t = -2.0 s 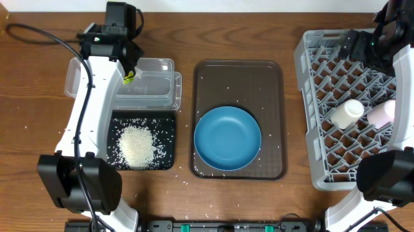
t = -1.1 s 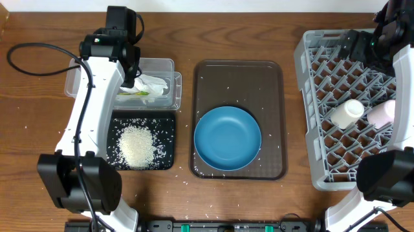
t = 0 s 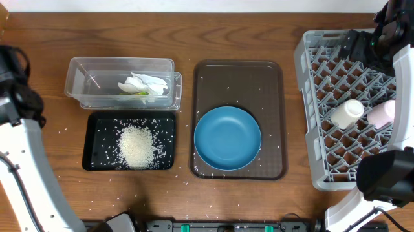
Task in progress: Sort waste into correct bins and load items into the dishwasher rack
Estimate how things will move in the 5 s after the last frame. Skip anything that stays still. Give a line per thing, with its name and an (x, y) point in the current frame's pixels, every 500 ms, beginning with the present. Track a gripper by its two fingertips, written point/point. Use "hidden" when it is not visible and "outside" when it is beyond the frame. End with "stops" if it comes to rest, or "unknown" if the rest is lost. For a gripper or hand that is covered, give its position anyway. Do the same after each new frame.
blue plate: (228, 138) (228, 138) (228, 138) (228, 138) (228, 138) (228, 138) (228, 138) (228, 138) (230, 135) (251, 106) (292, 67)
robot's right gripper: (343, 52)/(379, 65) (342, 51)/(377, 64) (289, 47)/(310, 63) (194, 97)/(221, 82) (181, 151)/(201, 131) (191, 159)/(204, 147) (198, 161)/(208, 151) (205, 161)/(208, 157) (206, 159)/(206, 159) (215, 125)/(215, 125) (287, 54)/(287, 54)

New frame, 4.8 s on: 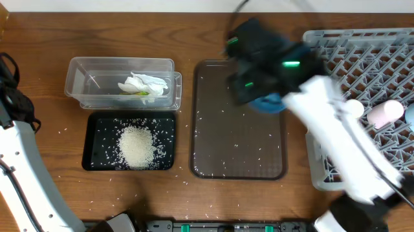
blue plate: (272, 76) (315, 56) (358, 36) (388, 28) (391, 40) (395, 52) (394, 68) (393, 78) stops
robot's right gripper: (243, 85)/(243, 85) (330, 34)/(330, 34) (357, 30)/(357, 30) (393, 34)/(393, 34) (393, 41)/(393, 41) outside outside outside (356, 67)/(382, 79) (317, 121)/(350, 127) (304, 145)/(331, 160)

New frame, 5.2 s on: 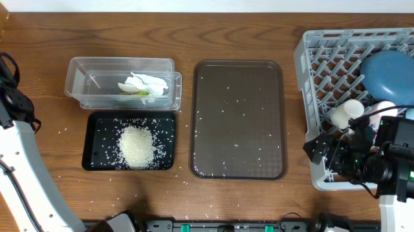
robot's left gripper: (11, 154)/(4, 117) (11, 154)/(4, 117) (11, 154)/(4, 117) (11, 154)/(4, 117) (11, 154)/(4, 117) (11, 154)/(4, 117) (11, 154)/(4, 117) (11, 154)/(4, 117) (26, 177)/(23, 139) (72, 173)/(76, 137) (105, 184)/(115, 154)
robot's right gripper: (306, 145)/(334, 159) (293, 127)/(323, 125) (280, 136)/(311, 121) (294, 133)/(328, 127) (302, 132)/(338, 130) stops

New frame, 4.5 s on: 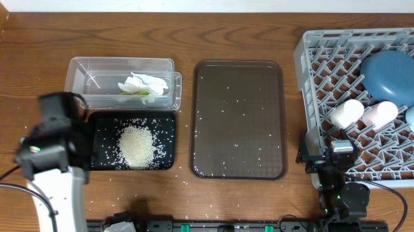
robot's left gripper: (72, 173)/(76, 137) (105, 184)/(115, 154) (99, 154)/(121, 132) (103, 143)/(130, 131) (110, 135)/(138, 128) stops

